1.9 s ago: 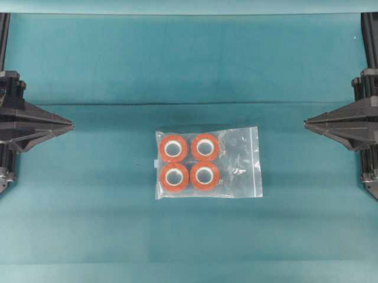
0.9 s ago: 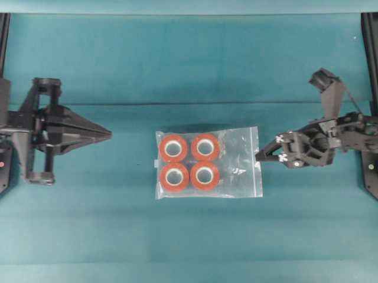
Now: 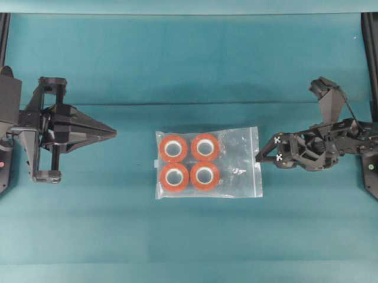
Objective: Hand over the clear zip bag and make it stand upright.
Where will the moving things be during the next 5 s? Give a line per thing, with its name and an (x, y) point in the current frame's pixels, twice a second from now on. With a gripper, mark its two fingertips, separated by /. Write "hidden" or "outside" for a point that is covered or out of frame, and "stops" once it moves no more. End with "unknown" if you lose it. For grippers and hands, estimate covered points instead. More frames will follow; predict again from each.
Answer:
robot's left gripper: (117, 132)/(117, 132) (118, 130)/(118, 130) (117, 133)/(117, 133) (117, 133)/(117, 133) (116, 134)/(116, 134) (112, 133)/(112, 133) (101, 121)/(101, 121) (105, 119)/(105, 119) (113, 125)/(113, 125) (122, 137)/(122, 137) (127, 132)/(127, 132)
robot's right gripper: (253, 157)/(276, 160) (249, 152)/(273, 158) (230, 152)/(254, 158) (222, 155)/(246, 160) (224, 158)/(244, 161) (231, 161)/(233, 161) (234, 167)/(236, 168) stops

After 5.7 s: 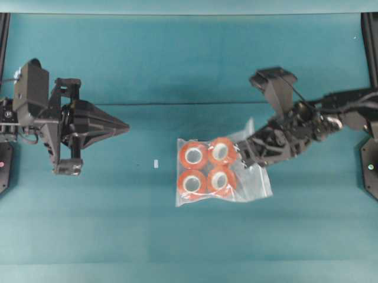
clear zip bag with four orange tape rolls: (221, 167) (219, 159) (220, 143) (226, 144) (216, 146) (205, 146) (199, 145) stops
robot's left gripper: (131, 125)/(131, 125) (133, 123)/(133, 123) (137, 118)/(137, 125) (132, 112)/(134, 152) (130, 115)/(131, 154) (127, 117)/(128, 156) stops
robot's right gripper: (243, 160)/(246, 160) (232, 146)/(235, 144) (215, 134)/(218, 131) (221, 138)/(222, 134) (218, 139)/(217, 135) (199, 136)/(198, 132) (194, 139)/(193, 135) (192, 140)/(192, 136) (193, 134)/(192, 130) (193, 133)/(193, 129) (193, 141)/(193, 137)

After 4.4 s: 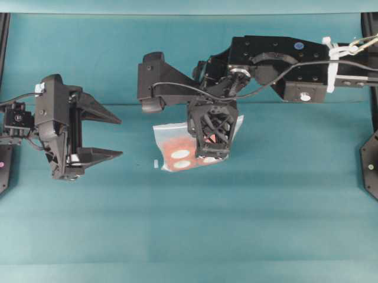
robot's left gripper: (126, 118)/(127, 157) (126, 118)/(128, 157) (130, 119)/(131, 158) (150, 129)/(151, 167) (167, 137)/(170, 172) (184, 132)/(189, 166) (196, 130)/(201, 162) (196, 142)/(198, 152) (199, 146)/(200, 155) stops
robot's right gripper: (193, 133)/(193, 129) (193, 138)/(192, 134) (194, 146)/(194, 142) (193, 145)/(193, 141) (193, 145)/(193, 141) (195, 145)/(194, 141) (193, 145)/(193, 141) (192, 144)/(192, 140) (193, 160)/(192, 123) (201, 155)/(201, 115) (227, 154)/(226, 112)

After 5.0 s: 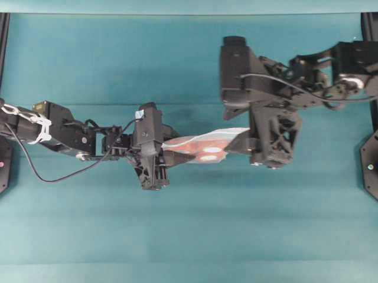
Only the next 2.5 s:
robot's right gripper: (227, 154)/(226, 112) (253, 150)/(252, 108) (271, 137)/(271, 94) (276, 139)/(276, 96) (281, 140)/(280, 97) (281, 142)/(281, 99)

